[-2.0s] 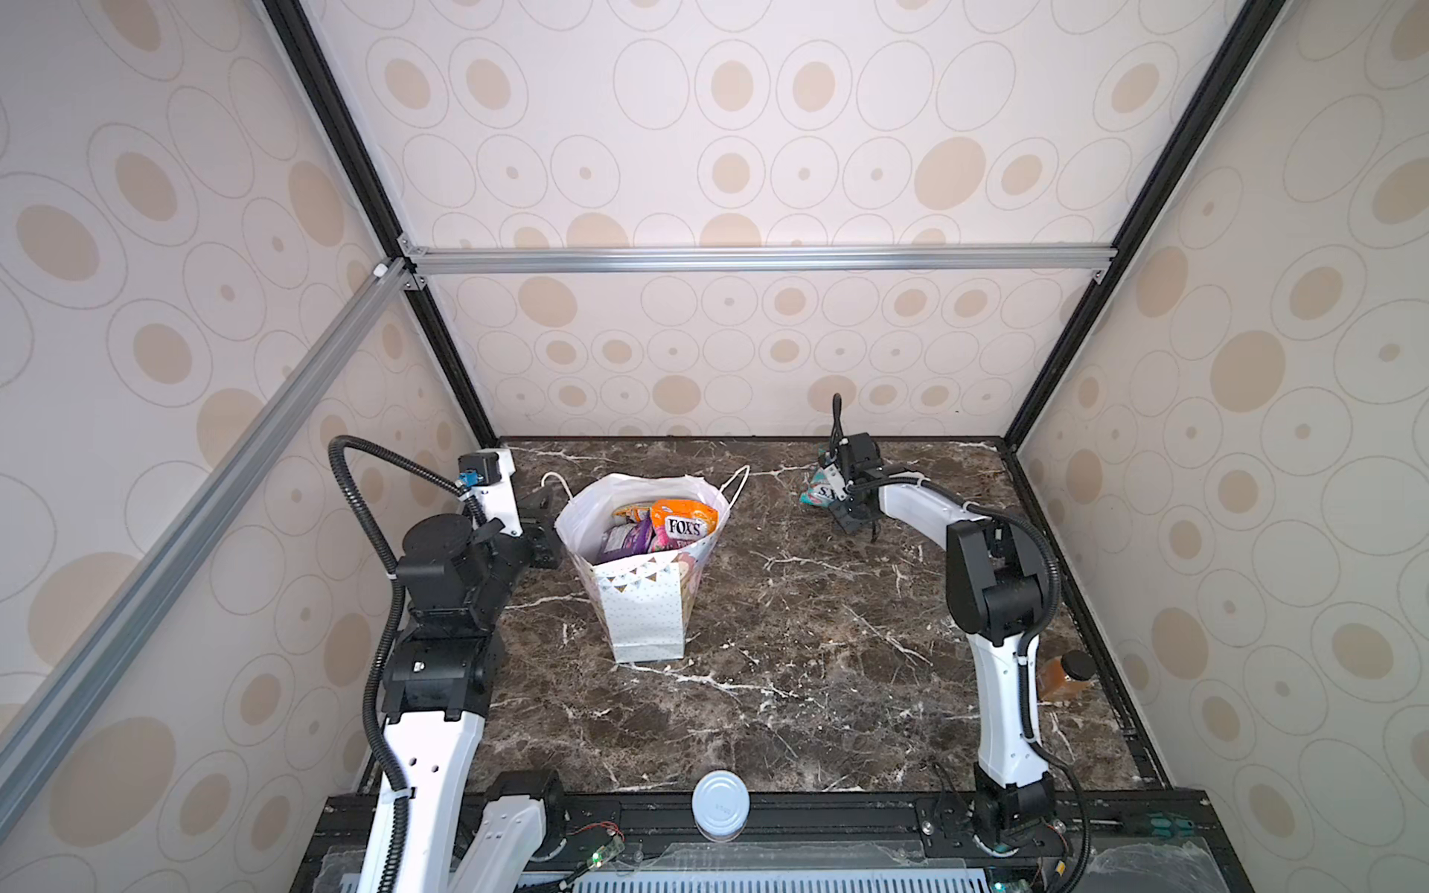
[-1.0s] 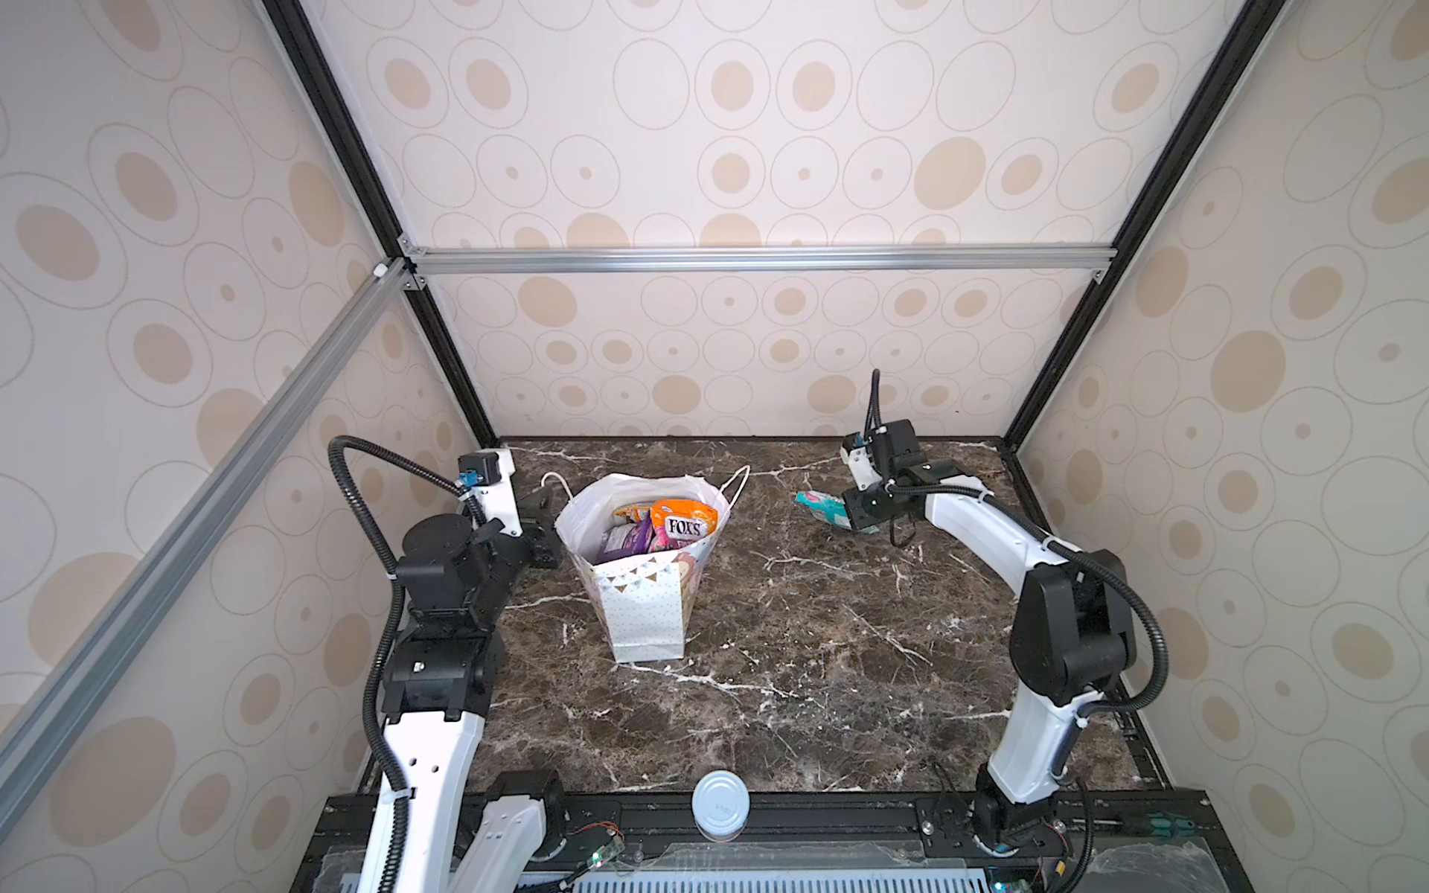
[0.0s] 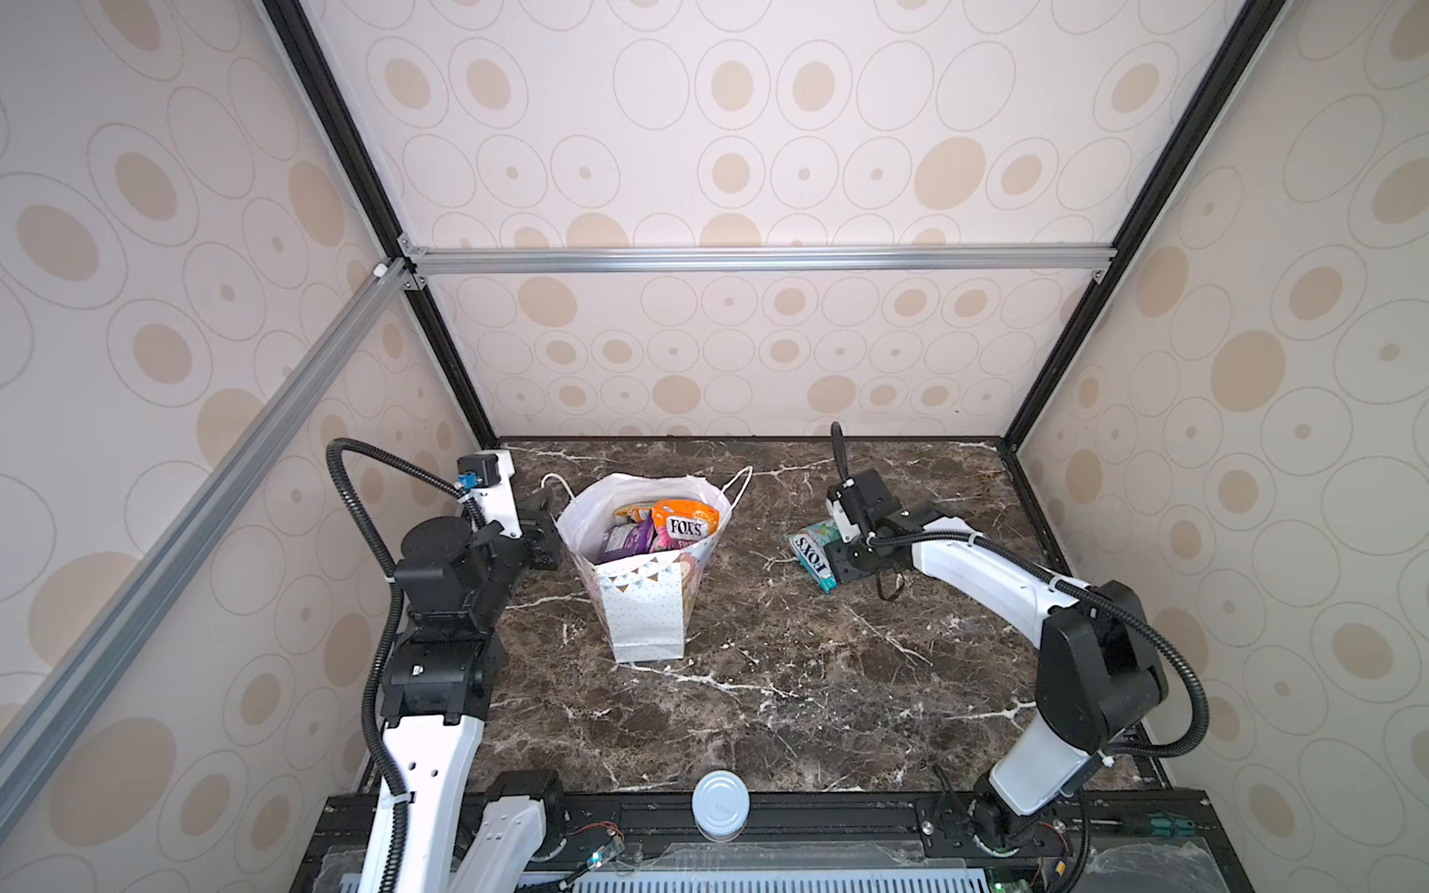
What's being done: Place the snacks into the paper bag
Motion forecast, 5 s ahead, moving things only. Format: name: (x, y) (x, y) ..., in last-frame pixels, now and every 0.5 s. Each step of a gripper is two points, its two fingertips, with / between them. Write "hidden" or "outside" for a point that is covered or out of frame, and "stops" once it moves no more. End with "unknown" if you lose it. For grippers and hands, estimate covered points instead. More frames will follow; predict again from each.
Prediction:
teal candy packet: (835, 549) (835, 549) (835, 547) (835, 545) (831, 545) (825, 545) (819, 545) (814, 567) stops
robot's right gripper: (829, 567)/(857, 559) (814, 589)/(847, 575) (814, 586)/(844, 572) (823, 578)/(828, 575) (823, 576)/(823, 576) (821, 560)/(821, 560) (819, 544)/(819, 544) (822, 522)/(823, 522) (853, 560)/(882, 562) (841, 579)/(867, 585) (837, 575)/(858, 581)

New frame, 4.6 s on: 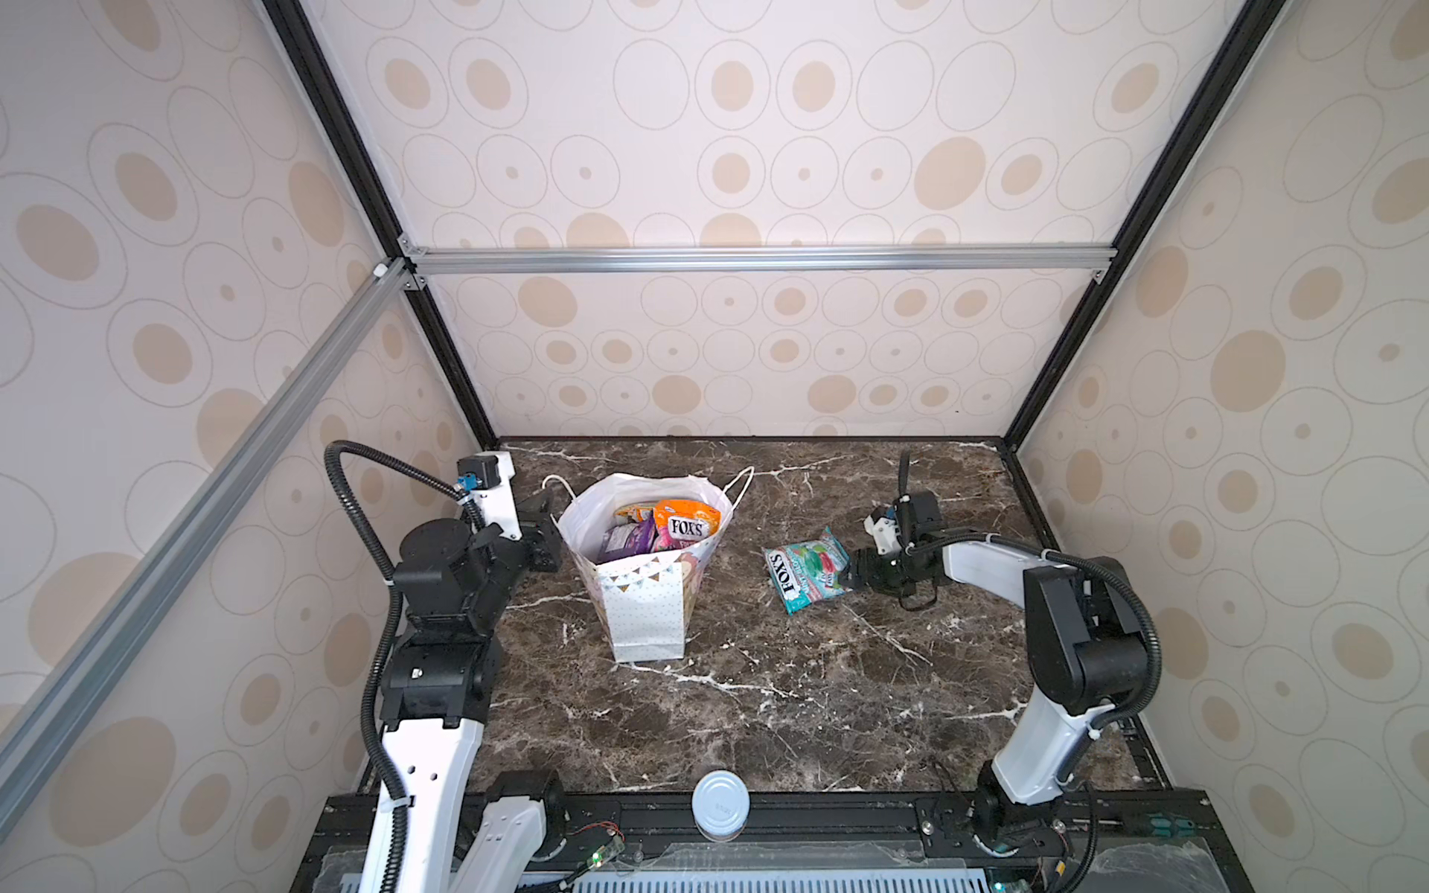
teal candy packet: (811, 572) (808, 569) (804, 565) (811, 551) (837, 554) (828, 536) (821, 511) (816, 467) (806, 424) (775, 400) (709, 436)
robot's right gripper: (839, 578)/(865, 584) (837, 576)/(856, 581) (843, 578)/(843, 578) (844, 563)/(844, 563) (849, 536)/(849, 536) (846, 511)/(846, 511) (834, 495)/(834, 495) (829, 447)/(829, 447) (833, 392)/(833, 392) (791, 367)/(791, 367) (717, 403)/(717, 403)

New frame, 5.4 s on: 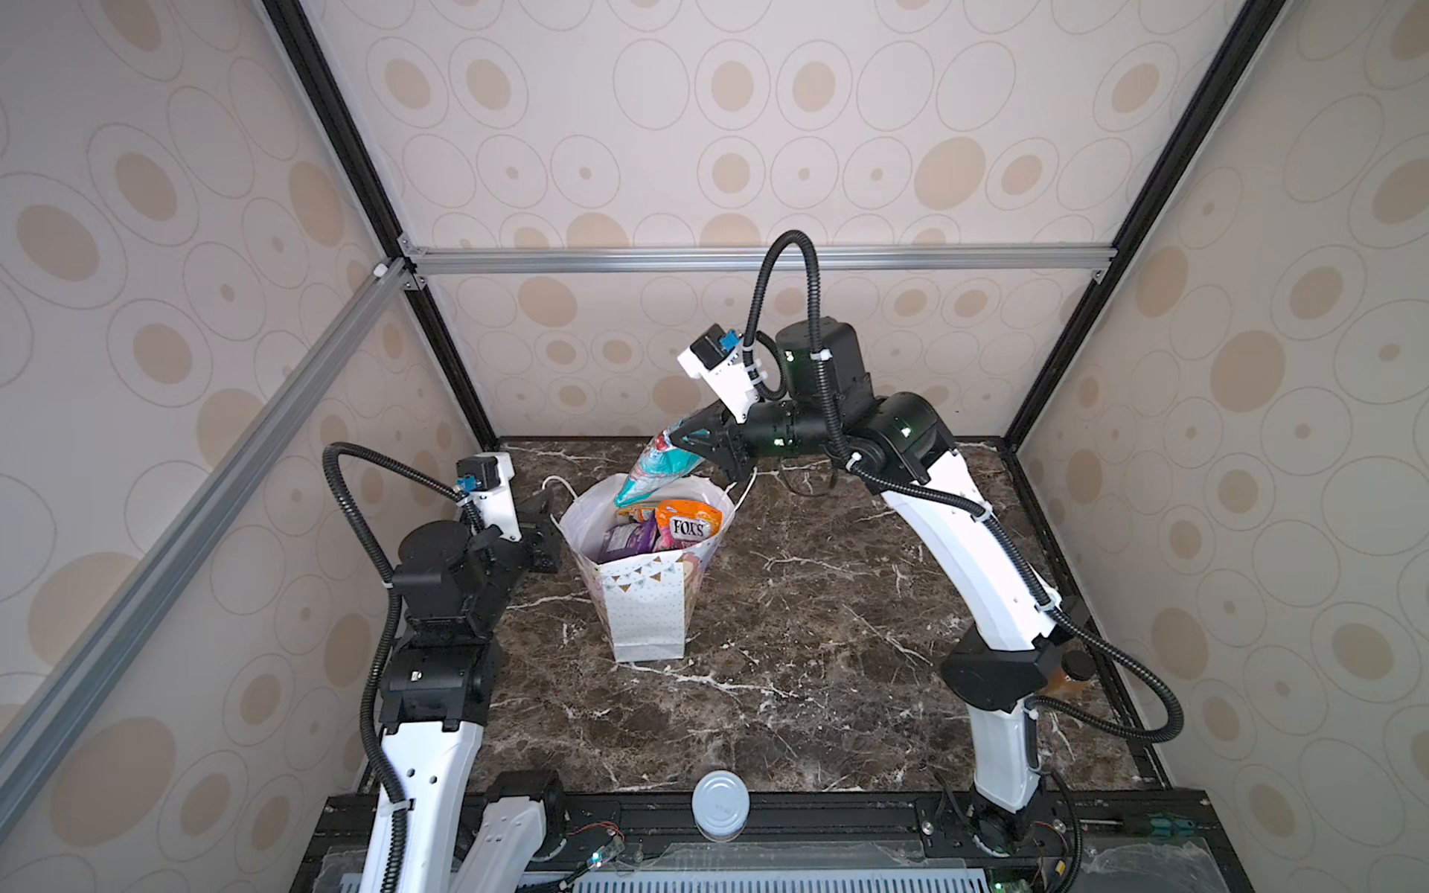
teal candy packet: (659, 467) (636, 493) (618, 514) (615, 515) (612, 516) (610, 498) (611, 499) (619, 498) (614, 518) (619, 530) (622, 531)
robot's right gripper: (668, 437)/(668, 437) (637, 462)/(637, 462) (613, 485)/(613, 485) (596, 504)/(596, 504) (593, 500)/(593, 500) (610, 470)/(610, 470) (619, 462)/(619, 462) (626, 464)/(626, 464) (610, 489)/(610, 489) (612, 507)/(613, 504) (615, 499)/(623, 483)

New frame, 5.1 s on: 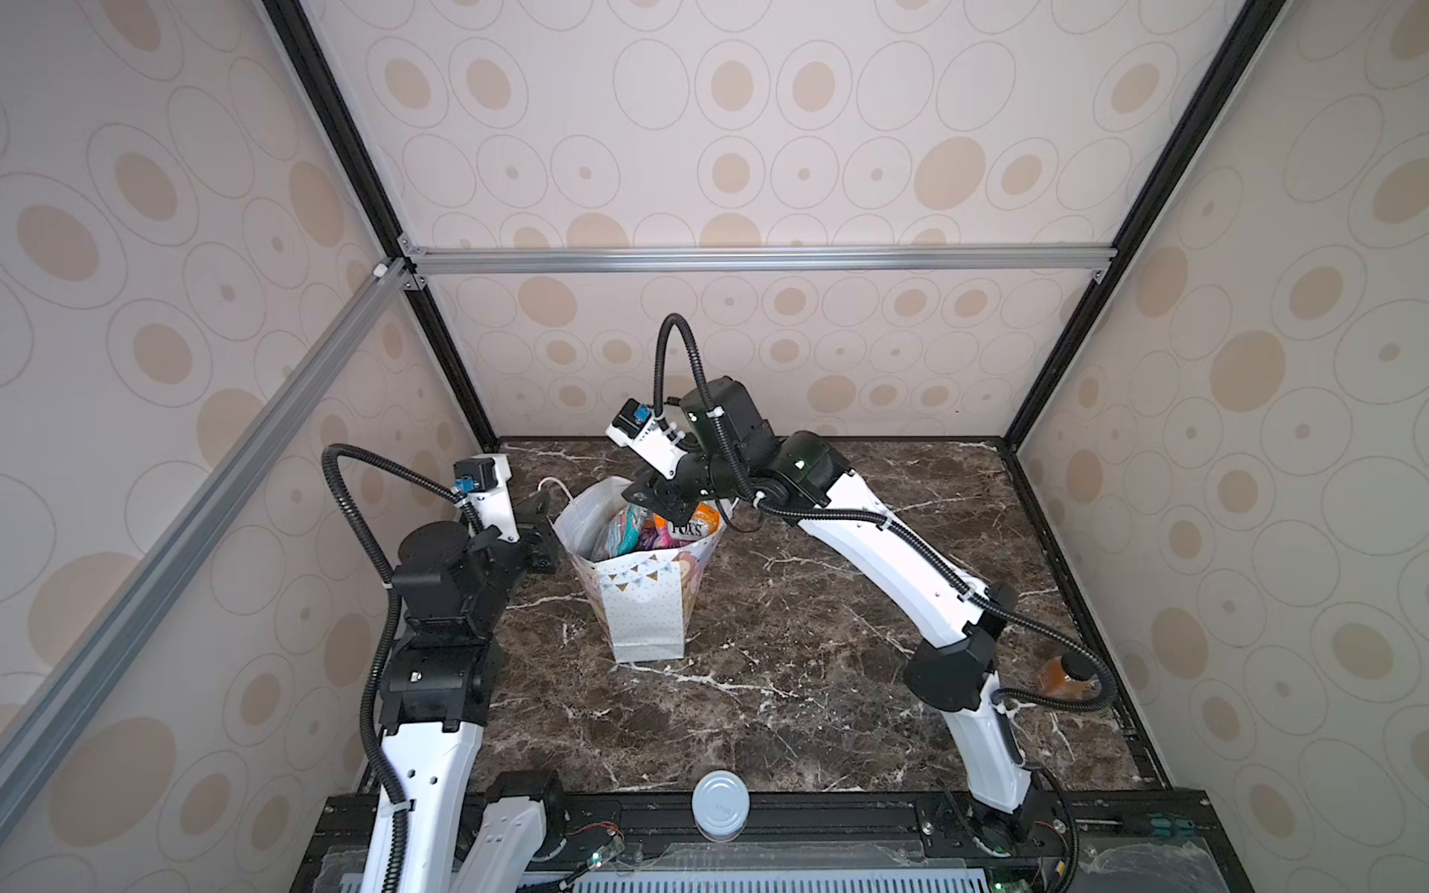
teal candy packet: (623, 531) (625, 531) (625, 531) (625, 531) (625, 529) (644, 521) (706, 514) (754, 519) stops
white paper bag: (643, 563) (643, 563) (643, 563) (643, 563) (643, 563) (664, 557) (726, 546) (767, 554) stops
orange candy packet: (685, 525) (685, 525) (685, 525) (685, 524) (680, 523) (694, 515) (752, 507) (801, 518) (805, 524) stops
robot's left gripper: (547, 492)/(547, 492) (546, 492)/(547, 492) (550, 493)/(550, 493) (552, 493)/(552, 493) (555, 492)/(555, 492) (592, 476)/(592, 476) (694, 478)/(694, 478) (712, 476)/(712, 476) (690, 459)/(712, 467) (604, 435)/(670, 440) (512, 493)/(583, 476)
robot's right gripper: (620, 493)/(631, 477) (708, 492)/(726, 474) (759, 543)/(784, 522) (737, 520)/(759, 505) (717, 496)/(717, 496) (719, 473)/(719, 473) (780, 460)/(780, 460) (819, 485)/(819, 485) (831, 485)/(842, 478) (872, 485)/(910, 472) (947, 528)/(1016, 524)

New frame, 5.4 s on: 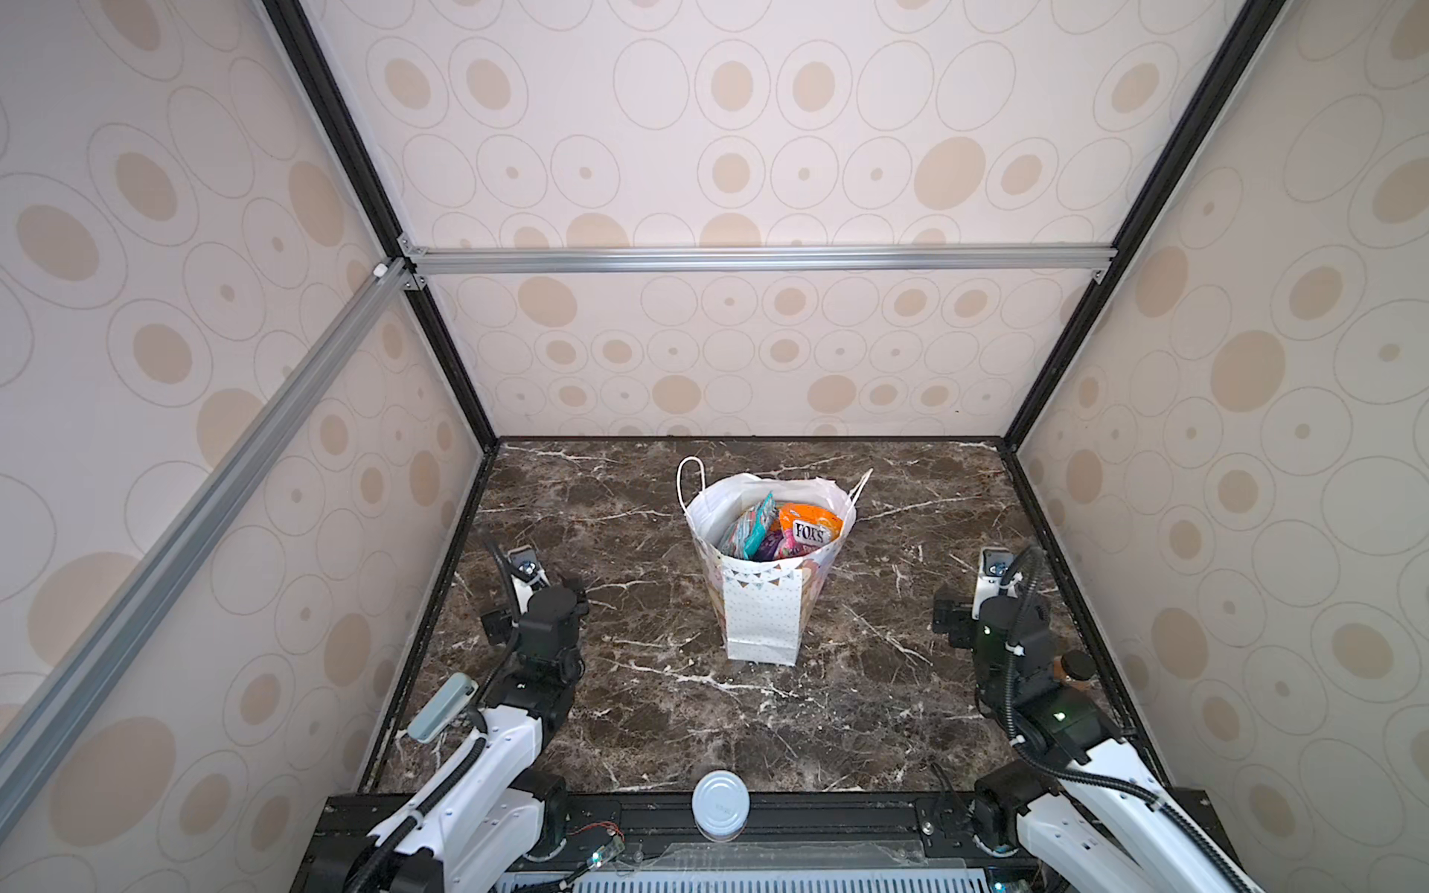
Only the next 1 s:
robot's left gripper: (497, 594)/(557, 570) (516, 582)/(574, 568) (538, 564)/(593, 558)
robot's right gripper: (947, 585)/(1015, 589) (931, 584)/(991, 591) (909, 560)/(964, 561)

